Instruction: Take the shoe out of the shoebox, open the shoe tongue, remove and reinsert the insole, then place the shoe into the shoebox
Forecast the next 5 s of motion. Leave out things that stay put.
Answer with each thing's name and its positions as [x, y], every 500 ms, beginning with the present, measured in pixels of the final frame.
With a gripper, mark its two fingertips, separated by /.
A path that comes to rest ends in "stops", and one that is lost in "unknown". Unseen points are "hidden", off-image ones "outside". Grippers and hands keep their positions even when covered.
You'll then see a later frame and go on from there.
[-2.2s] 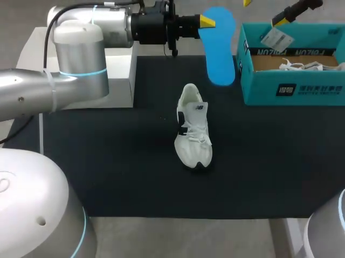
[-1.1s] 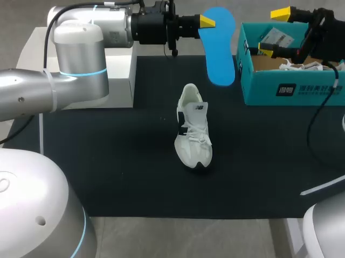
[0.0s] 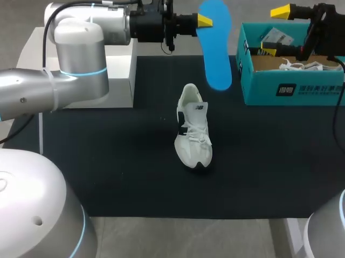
black and blue insole: [215, 44] [216, 36] [217, 28] [219, 18] [222, 9] [221, 6] [222, 10] [226, 15] [230, 20] stops
left gripper: [212, 23]/[211, 26] [214, 19]/[213, 21] [215, 15]/[214, 17] [217, 10]/[215, 13] [217, 9]/[216, 12] [217, 8]/[215, 14] [219, 10]/[217, 17] [223, 16]/[222, 21] [227, 22]/[226, 25] [230, 24]/[228, 27] [228, 22]/[226, 31]
right gripper: [271, 13]/[261, 46] [271, 13]/[261, 46] [271, 13]/[261, 46] [271, 13]/[261, 46] [271, 13]/[261, 46] [271, 13]/[261, 46] [266, 13]/[258, 44] [258, 14]/[253, 40] [251, 14]/[249, 37] [238, 16]/[239, 32] [237, 19]/[239, 30]

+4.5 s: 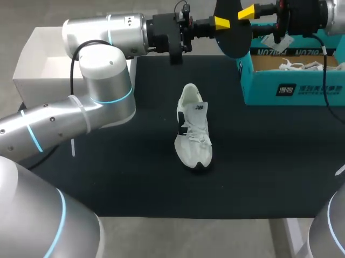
black and blue insole: [232, 22] [232, 21] [232, 20] [233, 18] [234, 16] [232, 15] [231, 11] [231, 8] [228, 9] [220, 14] [207, 22]
left gripper: [230, 24]/[228, 27] [228, 22]/[226, 31] [225, 20]/[223, 34] [211, 16]/[208, 39] [169, 17]/[162, 49] [132, 34]/[123, 67] [106, 49]/[96, 79] [100, 49]/[90, 78] stops
right gripper: [238, 16]/[239, 32] [237, 19]/[239, 30] [236, 21]/[238, 27] [237, 21]/[238, 24] [238, 18]/[240, 21] [237, 16]/[238, 19] [236, 7]/[237, 11] [235, 4]/[237, 7] [232, 6]/[233, 9] [224, 13]/[226, 16] [211, 26]/[212, 29]

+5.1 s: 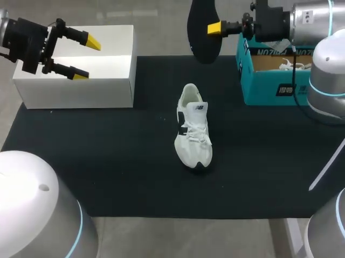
black and blue insole: [204, 24] [204, 24] [204, 25] [196, 40] [191, 47] [191, 52] [192, 60] [192, 69] [190, 80] [189, 88] [190, 90]
right gripper: [208, 30]/[209, 32] [208, 30]/[210, 32] [208, 31]/[209, 33] [199, 51]/[200, 53] [194, 59]/[195, 62] [194, 64]/[195, 67] [194, 72]/[195, 75] [194, 81]/[195, 83] [191, 92]/[192, 94] [190, 101]/[191, 103] [190, 100]/[191, 102]

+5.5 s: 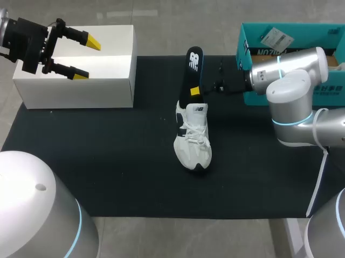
black and blue insole: [191, 91] [190, 103] [191, 103] [191, 111] [190, 119] [190, 120] [190, 127] stops
right gripper: [191, 92]/[192, 95] [189, 104]/[191, 106] [191, 89]/[193, 92] [191, 96]/[192, 99] [190, 102]/[192, 105] [191, 97]/[194, 100] [191, 104]/[194, 107] [188, 104]/[196, 108] [185, 97]/[203, 107] [184, 96]/[201, 106] [182, 92]/[200, 101]

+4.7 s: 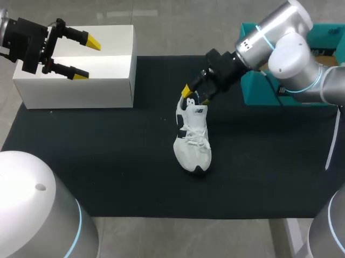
right gripper: [183, 96]/[200, 105] [182, 89]/[200, 99] [181, 83]/[201, 92] [181, 81]/[201, 89] [184, 86]/[200, 91] [194, 90]/[196, 90] [194, 92]/[196, 92] [197, 97]/[200, 97] [195, 107]/[197, 107] [193, 114]/[195, 114] [191, 115]/[193, 115]

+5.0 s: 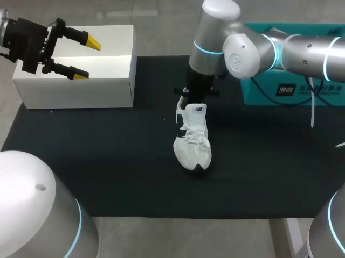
right gripper: [191, 115]/[193, 115] [190, 113]/[192, 113] [192, 115]/[194, 115] [194, 118]/[196, 118] [190, 117]/[200, 118] [184, 115]/[205, 118] [179, 114]/[210, 117] [178, 114]/[209, 117] [177, 114]/[209, 118] [176, 118]/[208, 122] [186, 120]/[204, 124]

